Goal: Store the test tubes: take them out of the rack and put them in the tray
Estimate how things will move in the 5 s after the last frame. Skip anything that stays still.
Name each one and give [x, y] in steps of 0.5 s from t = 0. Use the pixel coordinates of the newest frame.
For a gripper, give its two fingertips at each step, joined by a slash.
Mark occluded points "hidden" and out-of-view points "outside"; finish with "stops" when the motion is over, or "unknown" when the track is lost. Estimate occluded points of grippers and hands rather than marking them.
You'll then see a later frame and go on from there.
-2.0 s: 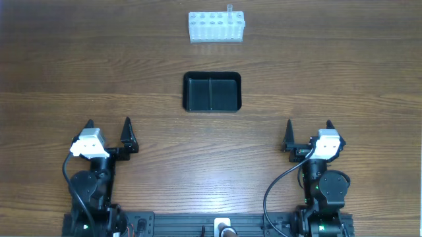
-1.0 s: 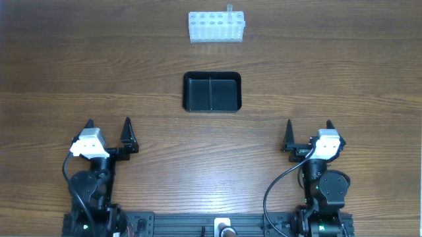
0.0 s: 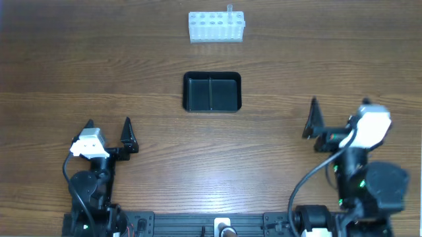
robot's right gripper: [314, 96]/[363, 95] [278, 43]/[323, 34] [243, 8]/outside [224, 1]/outside [213, 12]/[242, 9] [214, 12]/[240, 11] [214, 13]/[238, 12] [214, 13]/[238, 12] [218, 15]/[233, 14] [223, 15]/[229, 14] [221, 15]/[227, 15]

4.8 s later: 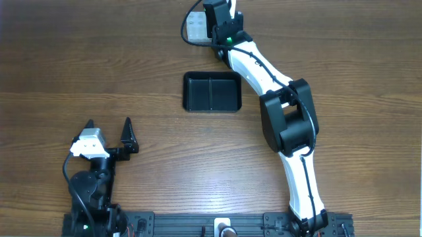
robot's right gripper: [223, 15]/[229, 15] [221, 10]/[226, 10] outside outside [212, 9]/[238, 6] [213, 13]/[236, 10] [213, 17]/[235, 14] [222, 17]/[226, 16] [222, 17]/[224, 16] [221, 12]/[223, 12] [221, 3]/[223, 3]

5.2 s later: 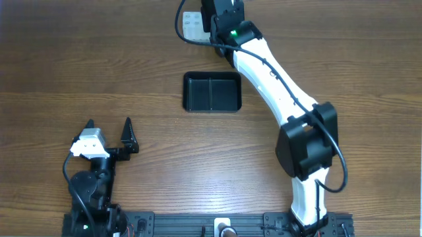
clear test tube: hidden [224, 61] [224, 82] [223, 89] [222, 93] [221, 94] [220, 95] [223, 95] [228, 93] stops
robot's right gripper: [221, 6]/[223, 6] [224, 43]/[226, 43] [222, 67]/[224, 67] [220, 77]/[223, 77] [221, 77]/[224, 77] [220, 80]/[222, 80] [219, 81]/[222, 81] [216, 83]/[227, 83] [207, 20]/[234, 19] outside outside

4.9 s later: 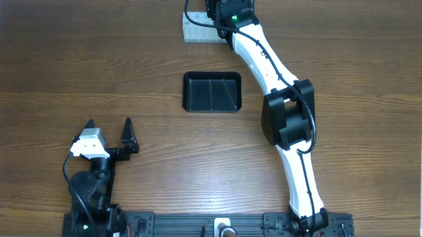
robot's right gripper: outside [211, 3]/[236, 1] [210, 5]/[233, 2] [215, 6]/[227, 5] [217, 6]/[223, 5] [218, 7]/[223, 6] outside outside [208, 7]/[232, 3] [209, 8]/[230, 4] [213, 11]/[227, 9]

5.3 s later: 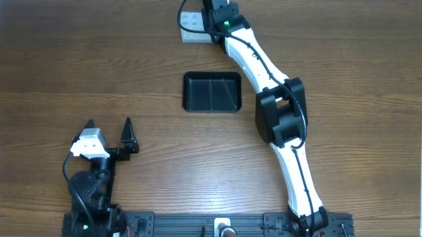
clear test tube: hidden hidden hidden hidden [222, 51] [225, 75] [224, 87] [222, 90] [221, 93] [220, 96] [223, 96]
robot's right gripper: [218, 10]/[222, 10] [218, 10]/[221, 10] [219, 0]/outside outside [220, 37]/[222, 37] [223, 63]/[225, 63] [223, 71]/[225, 71] [221, 74]/[224, 74] [221, 82]/[223, 82] [219, 84]/[223, 83] [215, 84]/[224, 84]

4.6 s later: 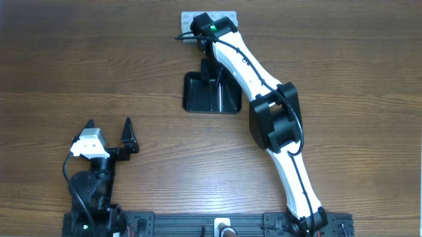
robot's right gripper: [218, 83]/[223, 83] [213, 83]/[225, 83] [227, 57]/[258, 53] [288, 64]/[336, 60] [323, 132]/[373, 137] [302, 103]/[345, 101] [298, 95]/[339, 94] [293, 109]/[331, 108] [289, 120]/[324, 120] stops

